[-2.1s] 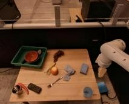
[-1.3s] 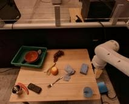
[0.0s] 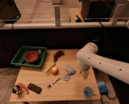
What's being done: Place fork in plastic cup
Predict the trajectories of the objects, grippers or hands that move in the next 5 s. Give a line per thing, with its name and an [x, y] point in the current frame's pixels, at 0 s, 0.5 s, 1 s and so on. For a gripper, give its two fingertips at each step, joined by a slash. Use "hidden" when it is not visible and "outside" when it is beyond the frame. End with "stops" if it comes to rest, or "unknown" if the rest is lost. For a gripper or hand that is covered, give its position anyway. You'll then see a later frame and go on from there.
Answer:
robot's right gripper: [84, 78]/[77, 64] [79, 78]/[71, 65] [75, 78]/[66, 66] [72, 78]/[63, 67] [69, 80]/[60, 68] [67, 81]/[58, 70] [64, 84]/[55, 73] [61, 87]/[51, 77] [60, 88]/[49, 79] [58, 88]/[50, 80] [55, 86]/[52, 83]

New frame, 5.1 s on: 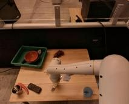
robot's right gripper: [55, 86]/[52, 83] [55, 86]/[52, 83] [56, 87]/[51, 82] [58, 87]/[49, 81] [58, 88]/[49, 81] [54, 85]/[51, 83] [52, 85]/[52, 85] [52, 84]/[51, 84] [51, 82]/[50, 81] [54, 81]/[47, 78] [58, 83]/[48, 77]

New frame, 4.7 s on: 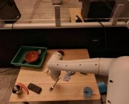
metal fork: [55, 84] [55, 84] [55, 84] [55, 83] [55, 83] [55, 82] [55, 82] [53, 80] [52, 79] [51, 80] [51, 80]
robot's right gripper: [57, 82]/[48, 77] [58, 84]/[47, 77] [58, 85]/[46, 78] [56, 85]/[48, 81] [55, 83]/[53, 82] [56, 82]/[55, 81] [54, 81]/[53, 80] [54, 81]/[50, 78] [56, 81]/[44, 74] [54, 78]/[42, 72] [52, 77]/[44, 72]

